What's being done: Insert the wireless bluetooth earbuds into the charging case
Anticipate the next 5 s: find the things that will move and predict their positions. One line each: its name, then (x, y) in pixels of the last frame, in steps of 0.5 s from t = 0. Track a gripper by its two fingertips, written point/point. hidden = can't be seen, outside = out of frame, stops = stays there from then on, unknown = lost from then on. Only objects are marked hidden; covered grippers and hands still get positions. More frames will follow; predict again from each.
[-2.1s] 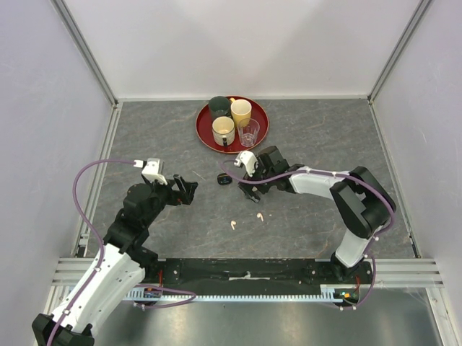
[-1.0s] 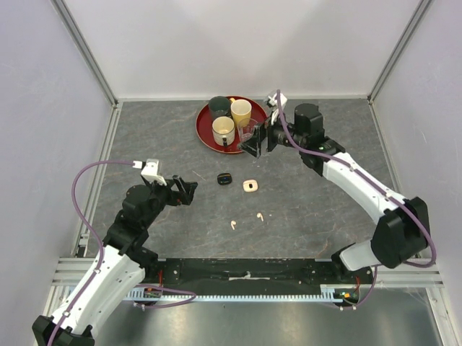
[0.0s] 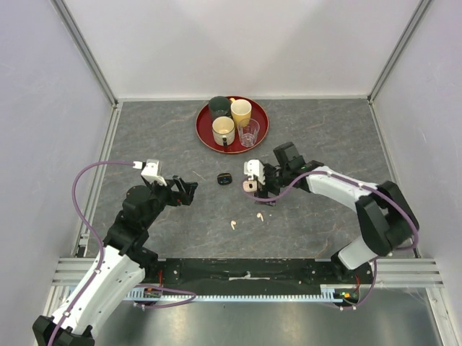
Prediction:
cream earbud charging case: (250, 186) (250, 186) (249, 185) (249, 186) (249, 187) (248, 187) hidden hidden (241, 182) (226, 178) (222, 175)
robot's left gripper: (176, 180)/(196, 183) (176, 181)/(196, 183) (176, 181)/(196, 183) (176, 181)/(196, 183) (176, 181)/(196, 183) (176, 181)/(196, 183) (176, 181)/(196, 183) (173, 183)/(194, 183) (192, 177)/(208, 183) (212, 175)/(223, 184) (217, 174)/(225, 182)
robot's right gripper: (256, 202)/(255, 181) (254, 205)/(251, 184) (251, 196)/(248, 176) (253, 194)/(250, 176) (254, 197)/(252, 182) (254, 197)/(252, 180) (251, 197)/(249, 181) (251, 194)/(249, 184) (242, 184)/(242, 171) (229, 185)/(230, 171) (224, 182)/(226, 168)

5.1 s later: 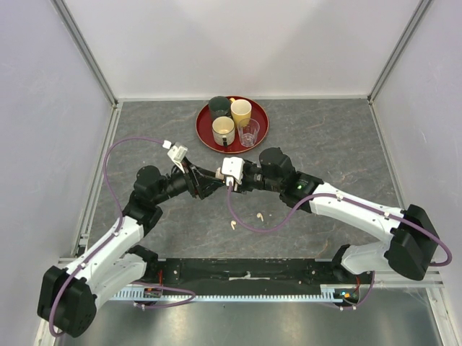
cream earbud charging case: (222, 174) (222, 174) (222, 174) (209, 169) stops
robot's left gripper: (218, 174)/(225, 181) (221, 176)/(225, 180) (223, 177)/(225, 179) (207, 170)/(210, 173) (205, 167)/(208, 172) (207, 167)/(210, 172) stops
robot's right gripper: (223, 182)/(225, 168) (222, 184)/(224, 170) (222, 191)/(227, 164) (228, 174)/(244, 150) (218, 143)/(231, 143) (211, 153)/(218, 166) (208, 159)/(213, 175) (208, 159)/(210, 173) (209, 162)/(210, 172) stops

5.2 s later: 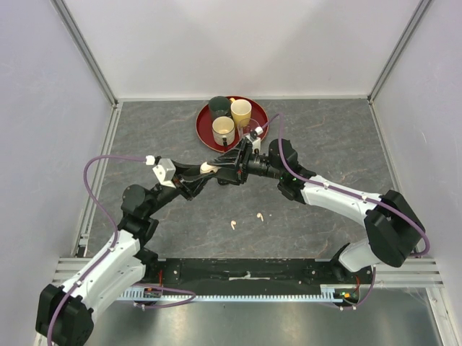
cream earbud charging case: (209, 168) (209, 168) (207, 169) (210, 172) (212, 174) (214, 175) (213, 176) (213, 176) (211, 177) stops
robot's left gripper: (210, 166)/(214, 172) (211, 167)/(215, 172) (210, 169)/(214, 174) (219, 173)/(221, 179) (220, 174)/(221, 180) (218, 174)/(220, 180) (218, 175)/(220, 182) (219, 179)/(220, 185) (216, 179)/(218, 185) stops
robot's right gripper: (209, 164)/(211, 173) (208, 165)/(210, 174) (209, 159)/(216, 173) (224, 162)/(238, 152) (220, 181)/(235, 166) (219, 181)/(233, 168) (217, 178)/(230, 165) (215, 168)/(230, 158) (215, 163)/(230, 152) (226, 151)/(243, 142) (258, 139)/(279, 142)

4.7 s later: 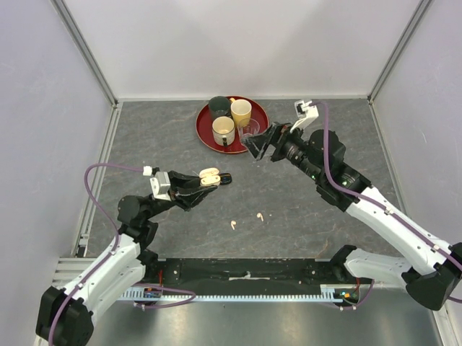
cream earbud charging case: (209, 177) (209, 178) (206, 183) (202, 190) (201, 194) (202, 194) stops
robot's left gripper: (214, 179)/(216, 185) (213, 180)/(216, 186) (211, 185)/(213, 191) (207, 191)/(209, 198) (204, 196)/(207, 202) (206, 196)/(209, 202) stops
robot's right gripper: (243, 138)/(263, 134) (262, 153)/(283, 157) (266, 168)/(288, 173) (269, 183)/(286, 185) (267, 196)/(277, 197) (253, 216)/(265, 211) (254, 215)/(264, 210) (255, 214)/(263, 210) stops

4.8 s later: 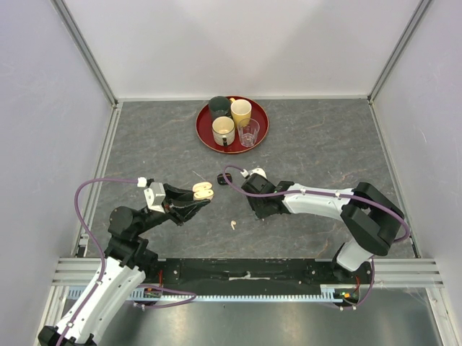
cream wireless earbud: (261, 216) (261, 216) (261, 216) hidden hidden hidden hidden hidden (213, 181) stops
robot's right gripper: (258, 214)/(266, 210) (257, 214)/(264, 211) (260, 213)/(262, 212) (261, 191)/(264, 190) (262, 170)/(264, 169) (228, 176)/(230, 175) (214, 181)/(217, 180) stops

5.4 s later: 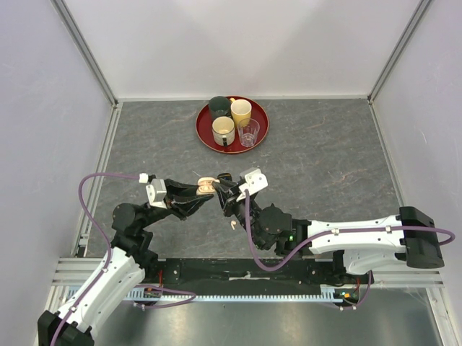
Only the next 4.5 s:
cream wireless earbud: (216, 181) (213, 183) (209, 187) (211, 190) (210, 190) (209, 188) stops

